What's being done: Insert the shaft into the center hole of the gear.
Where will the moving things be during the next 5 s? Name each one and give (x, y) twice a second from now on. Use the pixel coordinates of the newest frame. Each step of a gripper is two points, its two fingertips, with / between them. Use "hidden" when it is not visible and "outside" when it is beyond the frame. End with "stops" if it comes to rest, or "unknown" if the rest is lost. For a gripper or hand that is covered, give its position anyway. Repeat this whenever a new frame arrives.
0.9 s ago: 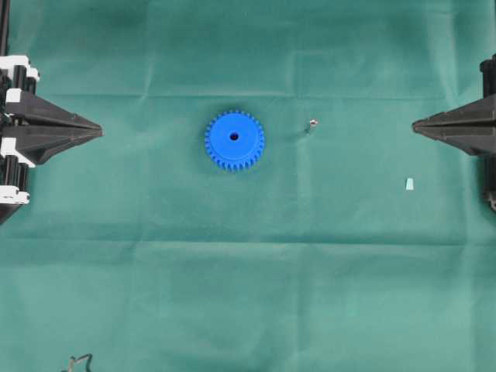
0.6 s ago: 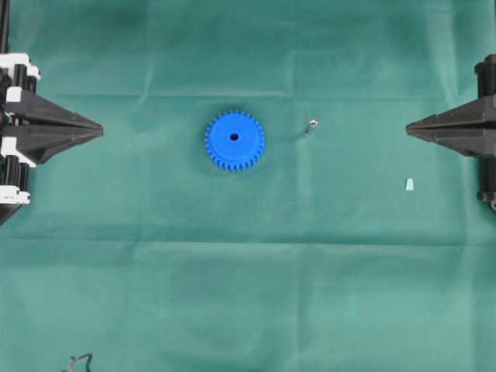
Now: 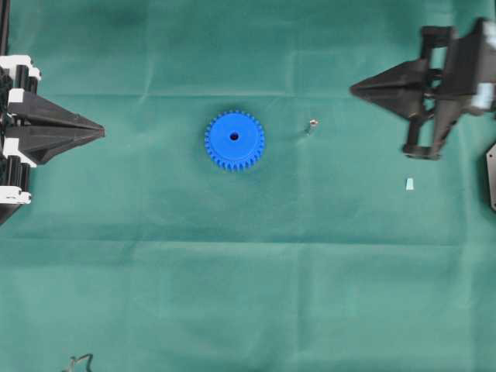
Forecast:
small metal shaft: (312, 126) (312, 126) (312, 126) (312, 126) (312, 113) (291, 111) (247, 116) (229, 120) (228, 124) (232, 122) (229, 130)
right gripper: (350, 88)/(350, 91) (319, 98)/(315, 134) (314, 102)/(309, 137) (307, 115)/(306, 126) (306, 105)/(306, 115) (285, 105)/(284, 116) (241, 110)/(240, 121) (223, 114)/(221, 125) (222, 117)/(221, 128) (226, 114)/(225, 125) (222, 124)/(221, 135)

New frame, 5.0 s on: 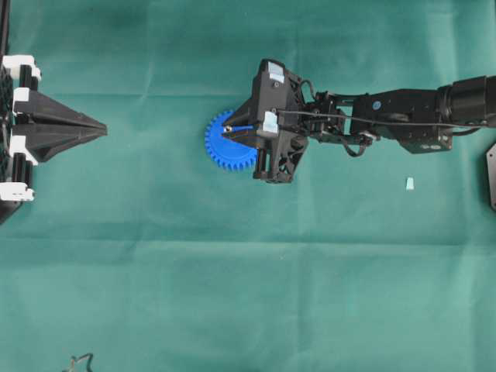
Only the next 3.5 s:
small metal shaft: (229, 130) (232, 118) (231, 121) (232, 128) (235, 133) (233, 134) stops
right gripper: (222, 124)/(221, 135) (226, 112)/(225, 123) (224, 114)/(223, 125) (226, 121)/(225, 132) (229, 127)/(228, 137) (226, 128)/(225, 137) (226, 120)/(223, 141) (228, 107)/(222, 149)

